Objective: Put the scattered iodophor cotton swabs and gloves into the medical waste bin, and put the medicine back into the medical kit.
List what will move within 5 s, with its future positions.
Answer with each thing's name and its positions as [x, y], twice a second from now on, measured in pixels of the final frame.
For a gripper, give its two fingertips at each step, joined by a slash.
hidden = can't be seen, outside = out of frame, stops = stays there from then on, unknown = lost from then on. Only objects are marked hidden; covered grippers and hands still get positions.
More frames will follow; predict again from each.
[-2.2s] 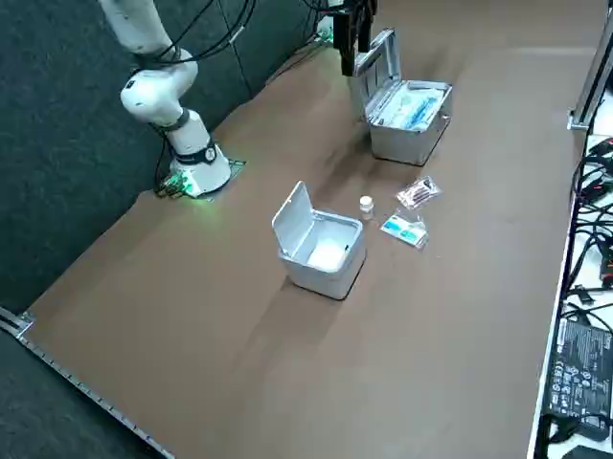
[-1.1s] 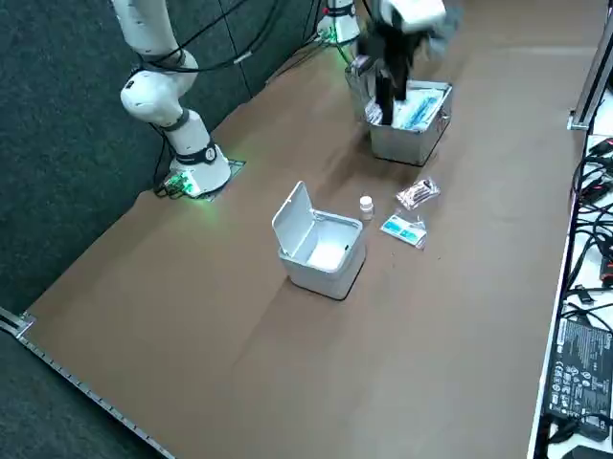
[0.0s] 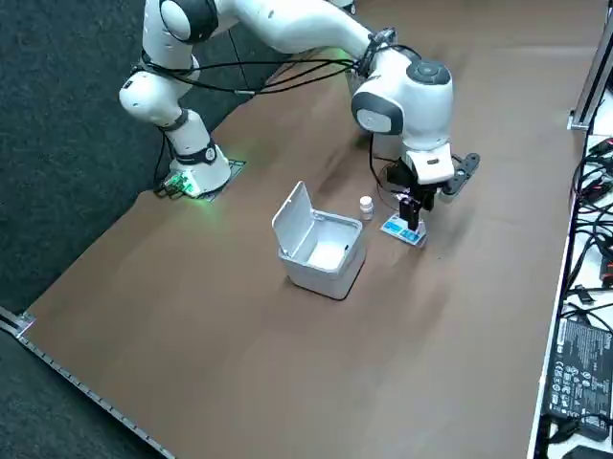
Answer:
blue and white glove packet: [404, 229] [404, 229] [404, 229] [404, 229] [414, 224] [387, 221] [352, 218] [333, 226] [329, 243] [326, 257] [326, 257]
black two-finger gripper: [413, 229]/[427, 209] [415, 232]/[426, 216] [417, 234]/[425, 223] [420, 236]/[424, 229] [429, 222]/[433, 216] [403, 217]/[406, 211] [369, 213]/[372, 207] [358, 205]/[362, 198] [371, 193]/[376, 184] [387, 183]/[394, 171] [413, 182]/[430, 165]

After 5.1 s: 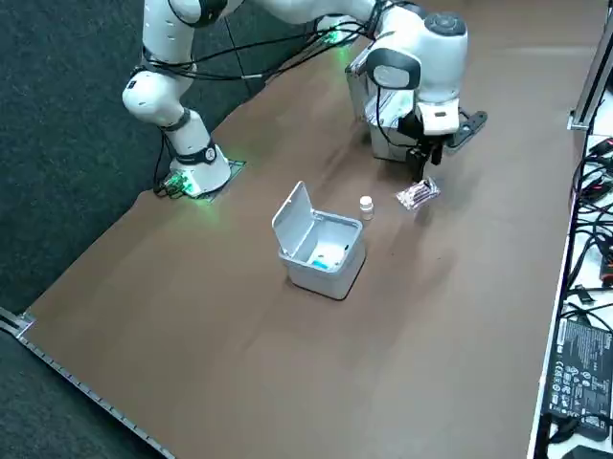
clear bag of cotton swabs: [418, 193] [418, 193] [418, 193] [418, 193] [420, 192] [422, 192] [418, 194] [408, 198] [397, 203] [369, 216] [338, 231]
black two-finger gripper: [418, 182]/[436, 164] [416, 185]/[436, 171] [414, 189]/[436, 178] [412, 192]/[436, 185] [419, 190]/[432, 186] [425, 187]/[432, 184] [422, 183]/[428, 181] [410, 181]/[417, 179] [399, 178]/[406, 176] [374, 193]/[381, 191] [345, 210]/[352, 210]

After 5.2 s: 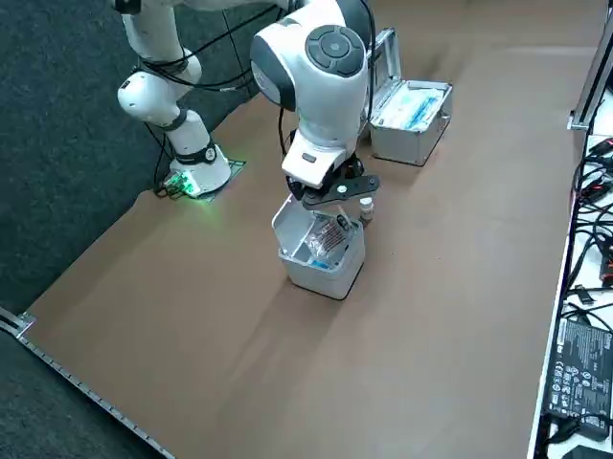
clear bag of cotton swabs: [328, 236] [328, 245] [328, 253] [328, 259] stops
small white medicine bottle: [366, 208] [366, 208] [366, 208] [366, 208] [366, 208] [366, 208] [366, 208] [371, 202] [377, 196] [383, 190] [402, 152]
black two-finger gripper: [335, 216]/[343, 216] [350, 208]/[357, 202] [364, 200]/[372, 188] [372, 202]/[379, 185] [366, 222]/[373, 203] [365, 221]/[371, 204] [364, 220]/[369, 206] [369, 214]/[374, 201] [375, 208]/[380, 194] [381, 201]/[386, 186] [400, 161]/[406, 147]

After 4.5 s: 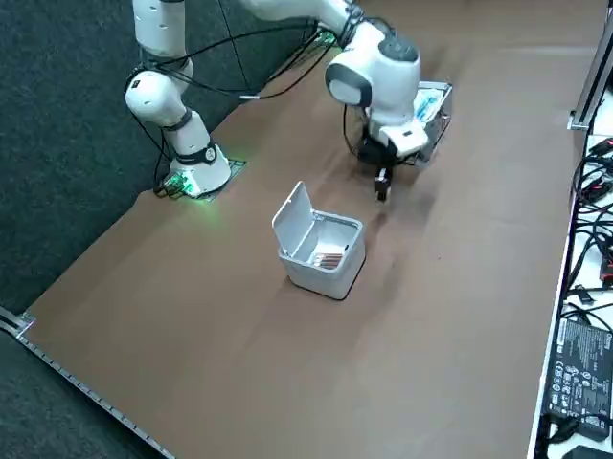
small white medicine bottle: [383, 190] [402, 152] [422, 113] [428, 100] [428, 100] [429, 102] stops
black two-finger gripper: [381, 201]/[386, 186] [400, 161]/[406, 147] [418, 121]/[426, 108] [424, 107]/[433, 94] [424, 106]/[434, 94] [425, 106]/[437, 93] [426, 107]/[440, 91] [424, 102]/[441, 84] [408, 72]/[424, 52] [382, 66]/[400, 44] [368, 65]/[388, 42]

